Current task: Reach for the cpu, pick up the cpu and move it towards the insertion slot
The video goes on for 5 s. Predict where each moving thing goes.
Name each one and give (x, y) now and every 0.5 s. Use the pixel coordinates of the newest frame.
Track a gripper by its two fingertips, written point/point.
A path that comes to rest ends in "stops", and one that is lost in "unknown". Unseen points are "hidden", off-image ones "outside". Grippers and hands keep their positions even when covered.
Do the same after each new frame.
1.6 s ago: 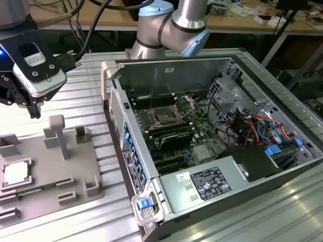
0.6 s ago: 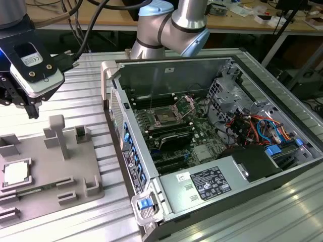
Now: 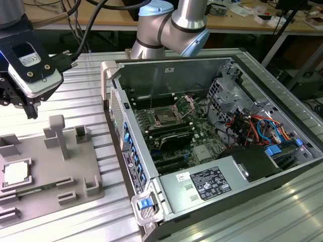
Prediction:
black robot gripper: (30, 118)/(35, 118) (29, 119)/(34, 118) (27, 119)/(33, 118) (26, 119)/(31, 119) (24, 119)/(30, 119) (23, 120)/(29, 119) (22, 120)/(27, 120) (20, 120)/(26, 120) (18, 121)/(24, 120) (16, 121)/(21, 120) (13, 121)/(19, 121)

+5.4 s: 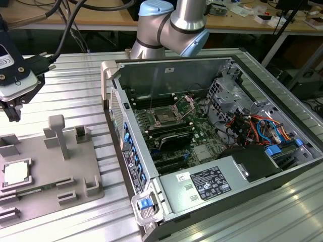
black robot gripper: (12, 122)/(17, 121) (10, 122)/(16, 121) (8, 122)/(14, 122) (7, 123)/(12, 122) (5, 123)/(10, 122) (3, 123)/(8, 122) (1, 124)/(7, 123) (0, 124)/(5, 124) (0, 124)/(3, 124) stops

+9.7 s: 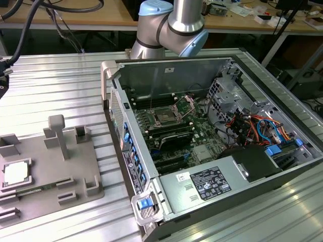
black robot gripper: outside outside outside outside outside (0, 128)/(1, 124) (0, 131)/(2, 126) (0, 132)/(2, 128) (0, 133)/(3, 129) (0, 135)/(4, 130) (0, 136)/(4, 131)

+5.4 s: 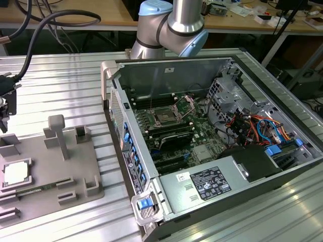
black robot gripper: (0, 137)/(5, 132) (0, 138)/(6, 133) (0, 139)/(7, 134) (0, 140)/(8, 135) (0, 141)/(8, 137) (0, 142)/(9, 138) (0, 144)/(10, 139) (0, 145)/(11, 140) (0, 146)/(12, 142) (0, 148)/(12, 143) (0, 149)/(13, 145)

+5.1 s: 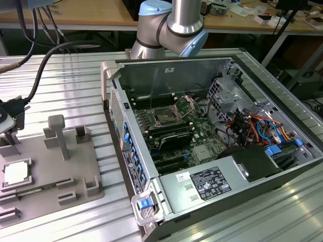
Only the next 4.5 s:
black robot gripper: (0, 150)/(14, 145) (0, 152)/(15, 147) (0, 153)/(16, 149) (0, 155)/(17, 150) (0, 157)/(18, 152) (0, 159)/(19, 154) (0, 161)/(20, 156) (0, 166)/(21, 161) (0, 169)/(23, 165) (0, 171)/(24, 166)

